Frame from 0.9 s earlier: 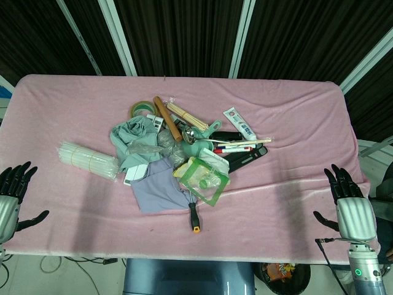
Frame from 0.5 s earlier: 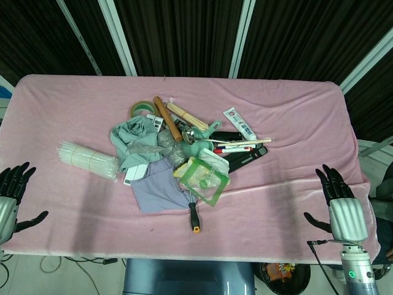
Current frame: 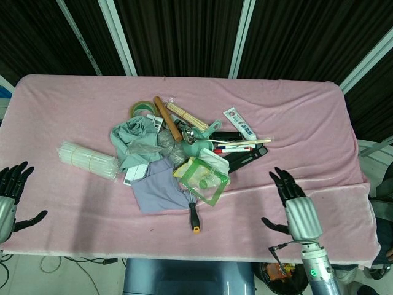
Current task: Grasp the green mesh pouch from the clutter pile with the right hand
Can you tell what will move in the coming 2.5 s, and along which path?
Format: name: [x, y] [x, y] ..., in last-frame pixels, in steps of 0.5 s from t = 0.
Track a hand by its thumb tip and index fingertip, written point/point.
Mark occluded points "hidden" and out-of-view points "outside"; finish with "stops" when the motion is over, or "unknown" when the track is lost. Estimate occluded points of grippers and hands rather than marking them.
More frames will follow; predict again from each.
green mesh pouch: [204, 181] [204, 181] [206, 177] [209, 176] [212, 167] [203, 176]
white cloth with yellow trim: [204, 167] [204, 167] [203, 168] [203, 173] [203, 186] [200, 187]
right robot hand: [262, 218]/[270, 172] [206, 214]/[210, 169] [203, 197]/[208, 155] [209, 184]/[210, 165] [212, 176]/[211, 157] [203, 187]/[201, 164]

